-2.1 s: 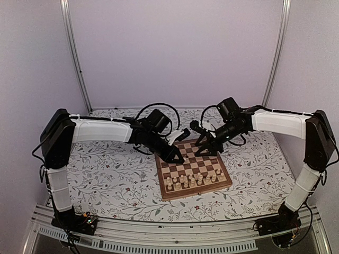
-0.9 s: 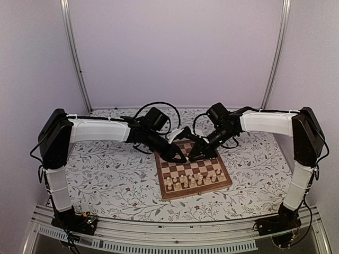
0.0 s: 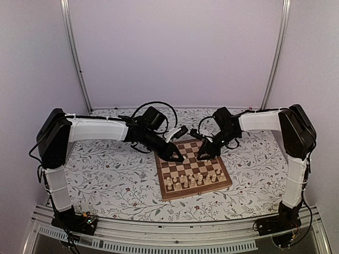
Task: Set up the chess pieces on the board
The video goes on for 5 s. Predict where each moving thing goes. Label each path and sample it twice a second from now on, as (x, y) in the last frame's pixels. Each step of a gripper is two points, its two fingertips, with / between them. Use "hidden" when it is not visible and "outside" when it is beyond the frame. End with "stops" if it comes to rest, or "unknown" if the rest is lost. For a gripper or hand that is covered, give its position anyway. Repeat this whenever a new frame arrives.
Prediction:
white chess pawn: (185, 158) (187, 158) (190, 161) (191, 163) (191, 161) (195, 154) (198, 149) (199, 148) (200, 146) (200, 145) hidden
robot's left gripper: (182, 160)/(182, 160) (185, 160)/(185, 160) (187, 163)/(188, 163) (188, 165)/(188, 165) (187, 163)/(188, 164) (189, 147)/(191, 153) (197, 143)/(200, 151) (197, 144)/(199, 149) (196, 144)/(198, 147) (198, 140)/(199, 142) (207, 149)/(208, 150)
robot's right gripper: (198, 158)/(199, 153) (200, 153)/(199, 145) (193, 166)/(191, 156) (192, 168)/(190, 160) (191, 167)/(190, 163) (197, 154)/(197, 151) (196, 155)/(195, 152) (197, 154)/(196, 151) (197, 153)/(196, 150) (202, 154)/(200, 146) (230, 138)/(233, 129)

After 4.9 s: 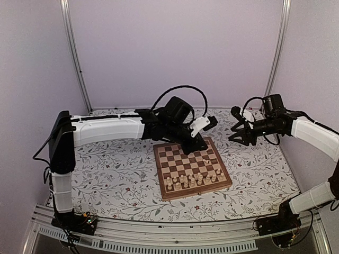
robot's left gripper: (205, 146)/(206, 148) (205, 163)/(206, 165) (205, 169)/(206, 170) (205, 171)/(206, 172) (205, 172)/(206, 174) (205, 172)/(207, 175) (206, 172)/(208, 175) (206, 173)/(207, 175) (207, 173)/(208, 174) (207, 171)/(209, 174) (207, 166)/(208, 169)

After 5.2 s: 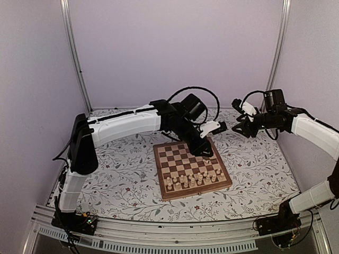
white chess pawn: (207, 161) (207, 161) (207, 161) (207, 161) (207, 161) (205, 160) (203, 152) (202, 150) (202, 150) (203, 149) (210, 146)
robot's left gripper: (209, 152)/(211, 156) (169, 114)/(184, 126) (165, 112)/(178, 117) (169, 120)/(181, 124) (172, 125)/(183, 129) (175, 131)/(185, 134) (188, 138)/(193, 137) (195, 147)/(199, 145) (201, 150)/(203, 148) (203, 150)/(204, 150) (209, 144)/(210, 144)
robot's right gripper: (232, 129)/(237, 120) (228, 124)/(233, 112) (209, 155)/(211, 148) (208, 164)/(211, 157) (207, 164)/(209, 160) (206, 162)/(207, 160) (204, 152)/(205, 149) (204, 152)/(204, 150) (204, 153)/(204, 151) (204, 153)/(205, 151) (226, 135)/(231, 126)

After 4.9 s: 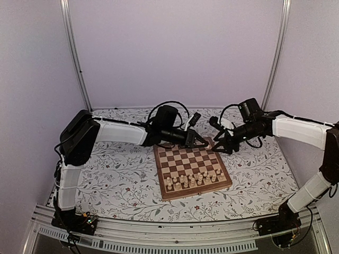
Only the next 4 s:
white chess pawn: (208, 145) (215, 148) hidden (213, 170) stops
robot's left gripper: (206, 145)/(207, 145) (216, 148)/(217, 149) (214, 164)/(215, 165) (215, 169)/(216, 170) (213, 172)/(214, 173) (213, 172)/(214, 173) (212, 171)/(214, 175) (212, 160)/(215, 167) (166, 96)/(179, 105)
robot's right gripper: (213, 149)/(216, 139) (233, 132)/(239, 123) (234, 134)/(241, 125) (234, 135)/(241, 127) (234, 137)/(240, 128) (234, 137)/(240, 128) (233, 137)/(240, 128) (233, 132)/(240, 123) (239, 102)/(254, 91)

